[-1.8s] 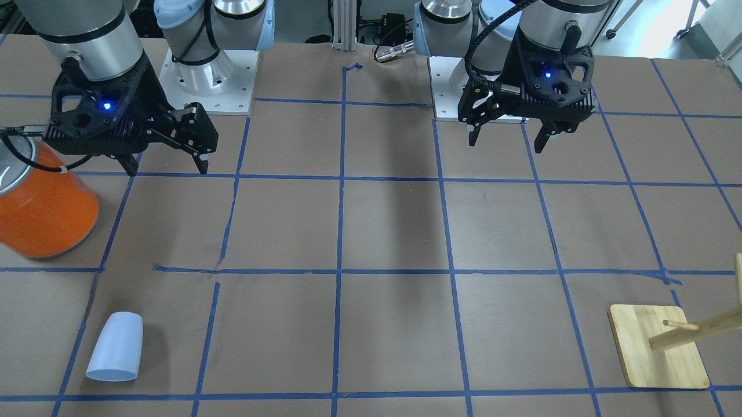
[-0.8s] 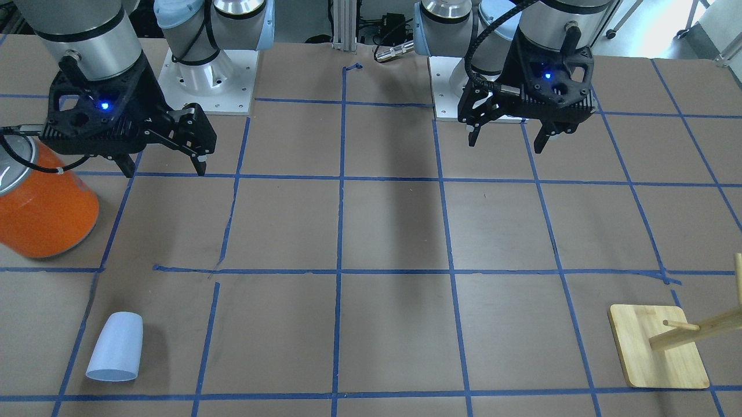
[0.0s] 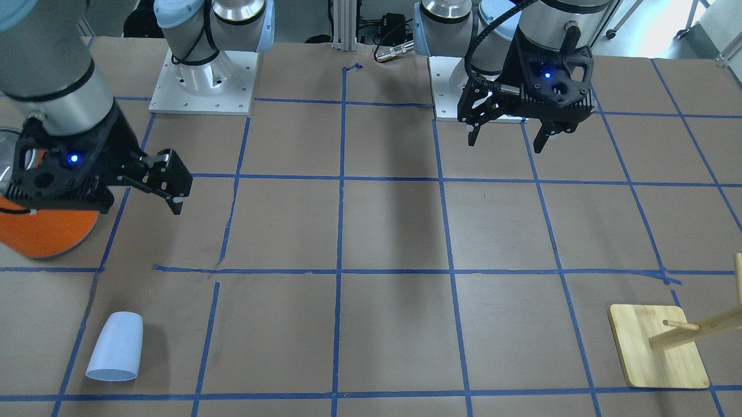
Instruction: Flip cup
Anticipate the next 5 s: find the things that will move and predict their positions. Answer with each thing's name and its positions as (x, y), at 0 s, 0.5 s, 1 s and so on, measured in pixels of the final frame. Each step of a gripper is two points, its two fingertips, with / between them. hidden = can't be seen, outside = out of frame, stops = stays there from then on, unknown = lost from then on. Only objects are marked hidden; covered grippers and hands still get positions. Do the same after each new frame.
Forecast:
light blue cup: (116, 346) (116, 346) (116, 346) (117, 347) (120, 348) (191, 342) (265, 333) (300, 322) (334, 311) (365, 301) (368, 299)
robot's right gripper: (182, 197)/(116, 197) (147, 291)/(86, 289) (137, 348)/(82, 349) (145, 359)/(94, 362) (149, 361)/(102, 365) (174, 356)/(130, 366) (294, 315)/(259, 343) (356, 295)/(340, 330) (373, 289)/(372, 323) (378, 281)/(381, 314) (383, 278)/(386, 310)

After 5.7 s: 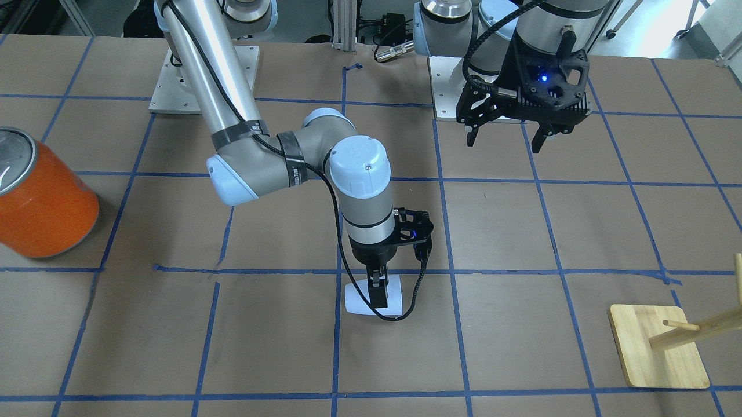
robot's left gripper: (531, 149)/(472, 144) (531, 148)/(472, 142) (534, 146)/(475, 140) (521, 177)/(470, 167) (478, 236)/(438, 225) (445, 268)/(413, 259) (424, 296)/(398, 287) (409, 300)/(387, 293) (395, 293)/(376, 286) (388, 288)/(369, 286) (380, 294)/(368, 293)
robot's right gripper: (382, 265)/(383, 304) (337, 229)/(323, 272) (254, 171)/(214, 210) (217, 136)/(156, 157) (208, 148)/(144, 152) (205, 147)/(141, 147) (204, 146)/(140, 147) (196, 141)/(132, 139) stops

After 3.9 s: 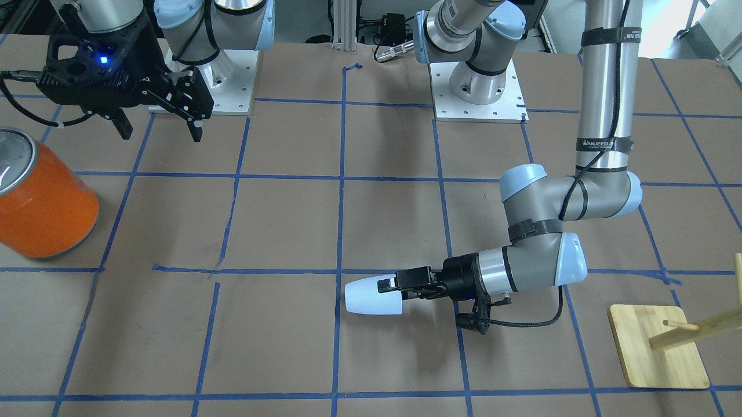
light blue cup: (373, 295) (372, 297) (372, 298) (374, 300) (386, 305) (398, 309) (447, 310) (487, 318) (516, 330) (540, 341) (540, 341)
robot's left gripper: (396, 294)/(377, 287) (390, 289)/(371, 286) (382, 292)/(368, 291) (377, 297)/(370, 297) (375, 298)/(373, 298) (387, 306)/(385, 306) (431, 307)/(429, 307) (497, 303)/(494, 303) (528, 327)/(526, 326) (525, 336)/(523, 335) (528, 339)/(518, 336)

